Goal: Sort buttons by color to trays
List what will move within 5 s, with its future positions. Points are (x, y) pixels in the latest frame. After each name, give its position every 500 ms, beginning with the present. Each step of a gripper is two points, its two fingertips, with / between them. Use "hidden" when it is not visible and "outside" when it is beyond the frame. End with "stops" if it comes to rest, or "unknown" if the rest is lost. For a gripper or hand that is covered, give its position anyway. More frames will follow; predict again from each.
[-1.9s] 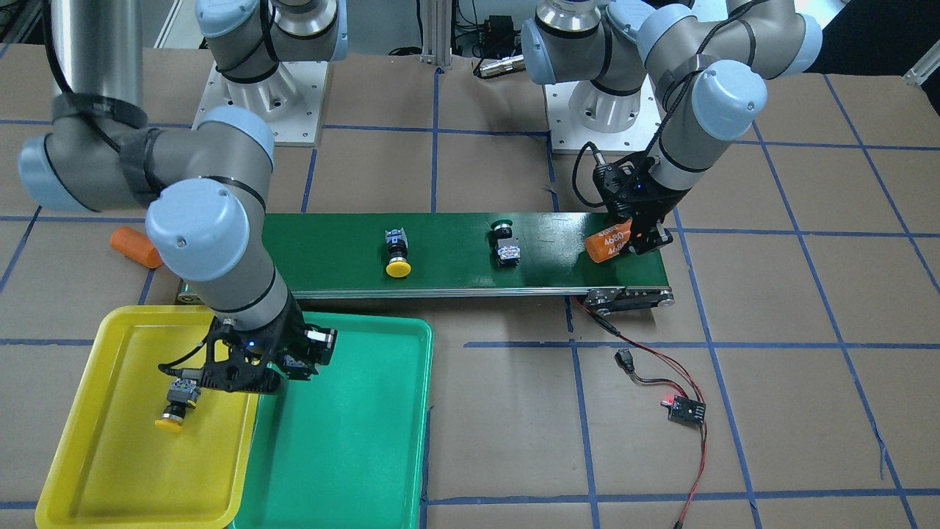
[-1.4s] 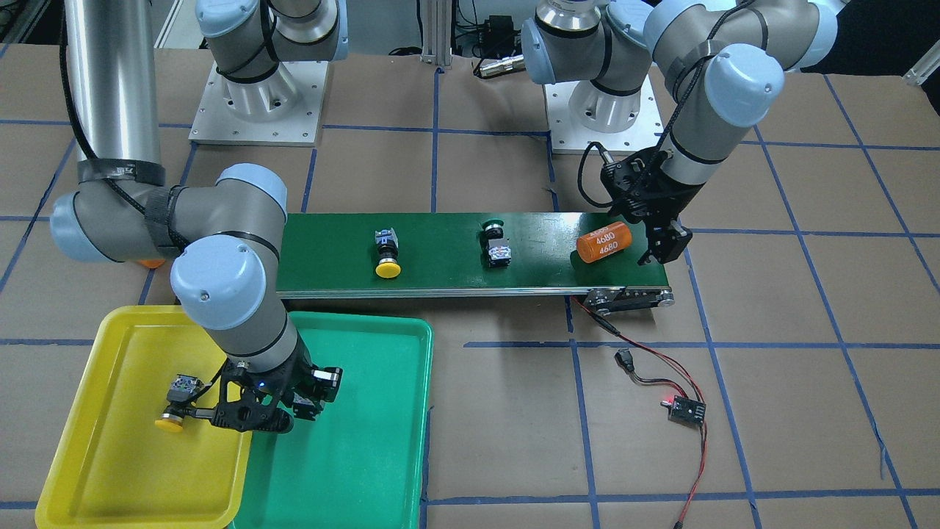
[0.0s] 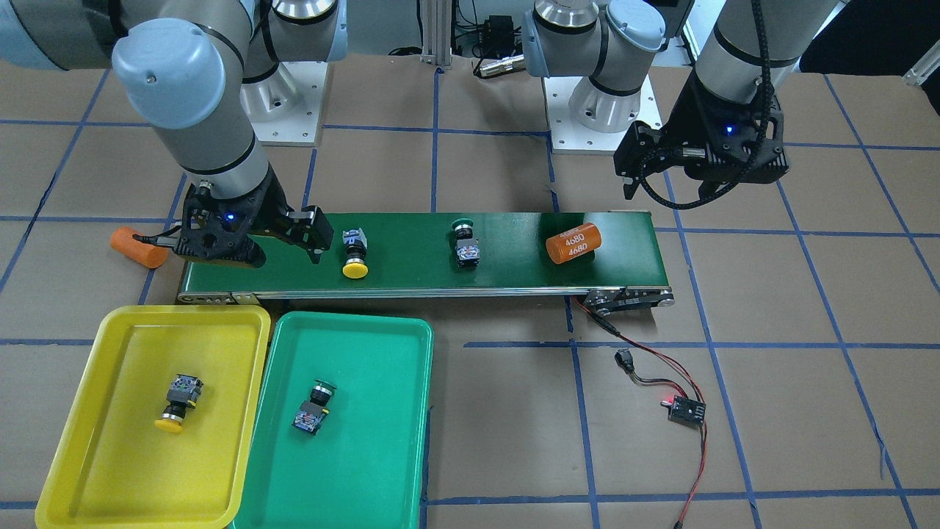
orange cylinder labelled 4680: (573, 242) (563, 242) (552, 242) (542, 242) (533, 242) (523, 242) (512, 243) (501, 244) (491, 244) (481, 244) (470, 244)
yellow push button: (354, 253) (343, 254) (333, 255) (318, 258) (277, 282) (235, 306) (187, 356) (141, 407) (140, 413) stops
green push button: (464, 244) (454, 244) (445, 244) (435, 244) (425, 244) (415, 244) (404, 244) (393, 244) (382, 244) (371, 244) (360, 244)
robot's left gripper: (697, 198)/(629, 194) (691, 189)/(622, 186) (686, 185)/(618, 181) stops
robot's right gripper: (317, 262)/(254, 255) (335, 247)/(278, 242) (352, 254)/(300, 250) (349, 251)/(301, 246) (329, 256)/(311, 254) (266, 299)/(247, 295) (202, 381)/(181, 377) (163, 402)/(140, 399) (172, 394)/(111, 386) (204, 298)/(140, 293) (286, 211)/(224, 213)

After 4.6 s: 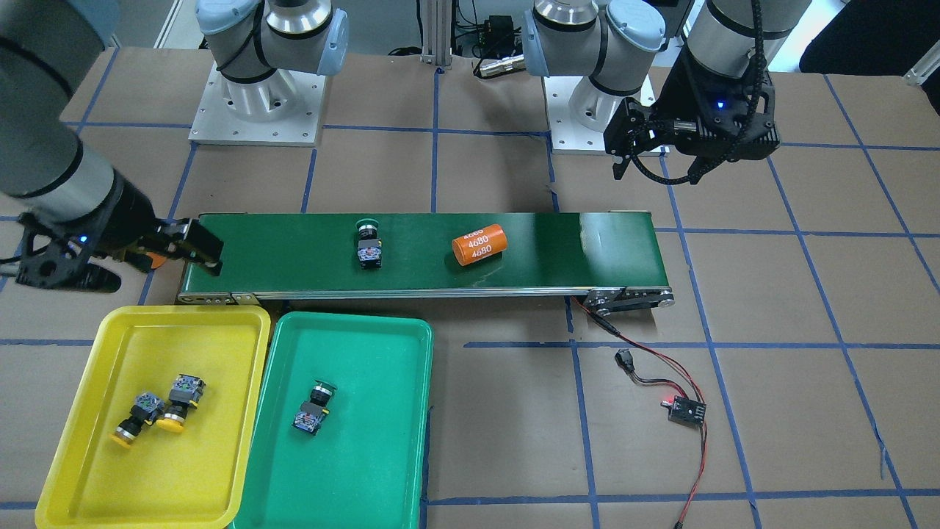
orange cylinder labelled 4680: (479, 244) (468, 244) (457, 244) (447, 244) (436, 244) (425, 244) (414, 244) (403, 244) (392, 245) (381, 245) (370, 245)
green push button: (369, 244) (358, 244) (347, 245) (337, 246) (327, 247) (317, 248) (305, 281) (291, 342) (292, 372) (297, 394) (297, 394)
robot's right gripper: (223, 270)/(159, 267) (295, 209)/(235, 211) (327, 223)/(272, 223) (344, 239)/(291, 239) (346, 250)/(299, 250) (335, 252)/(311, 252) (322, 272)/(297, 272) (308, 344)/(280, 343) (307, 382)/(279, 379) (310, 384)/(256, 377) (297, 343)/(232, 335)

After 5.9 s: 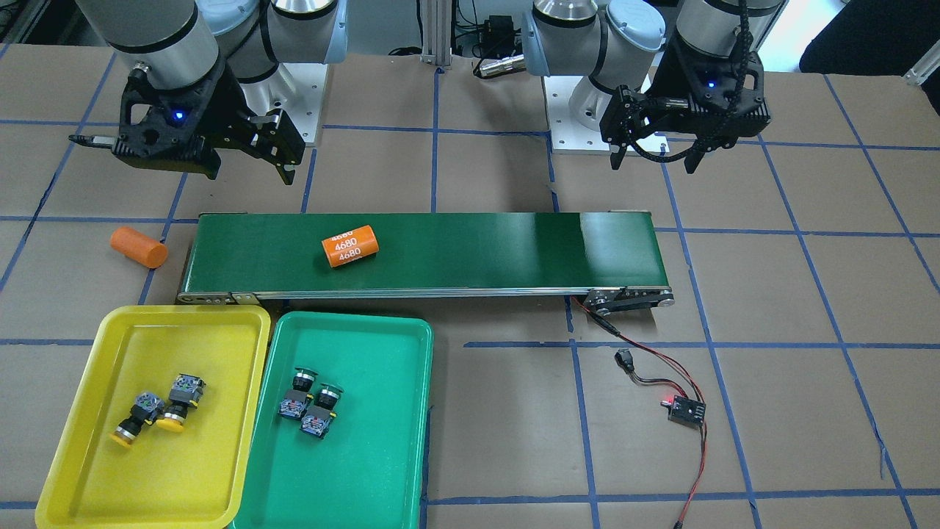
orange cylinder labelled 4680: (350, 245) (338, 245) (327, 245) (316, 246) (305, 246) (294, 247) (282, 247) (271, 247) (260, 247) (249, 247) (237, 247)
robot's left gripper: (684, 171)/(616, 167) (693, 175)/(624, 172) (698, 175)/(628, 172) (698, 175)/(628, 172) (692, 176)/(624, 173) (689, 184)/(622, 181) (686, 192)/(620, 189) (688, 194)/(621, 191) (686, 197)/(620, 194) (689, 197)/(621, 194) (695, 188)/(625, 184)
robot's right gripper: (290, 182)/(220, 177) (290, 176)/(222, 175) (270, 172)/(199, 168) (269, 171)/(198, 167) (270, 170)/(199, 165) stops

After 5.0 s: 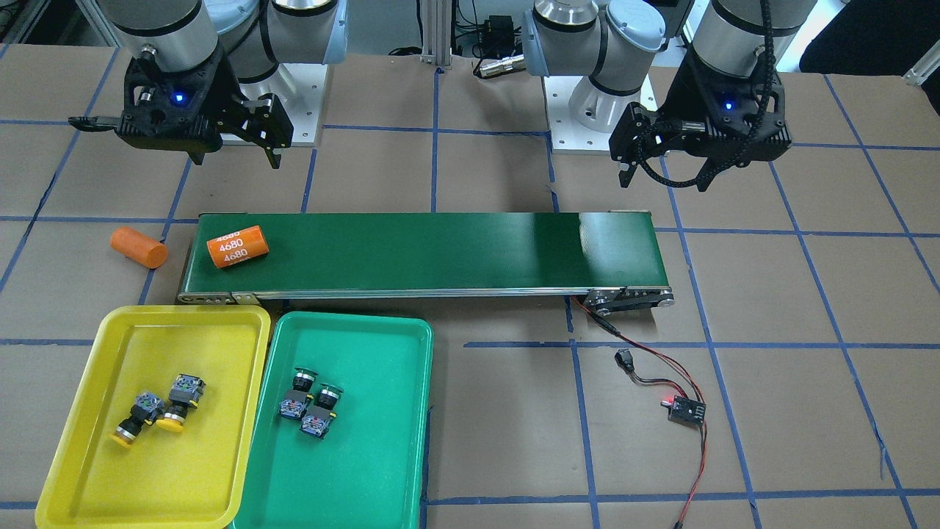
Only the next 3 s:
orange cylinder labelled 4680: (237, 247) (226, 247) (216, 247) (204, 246) (188, 250) (159, 266) (129, 283)

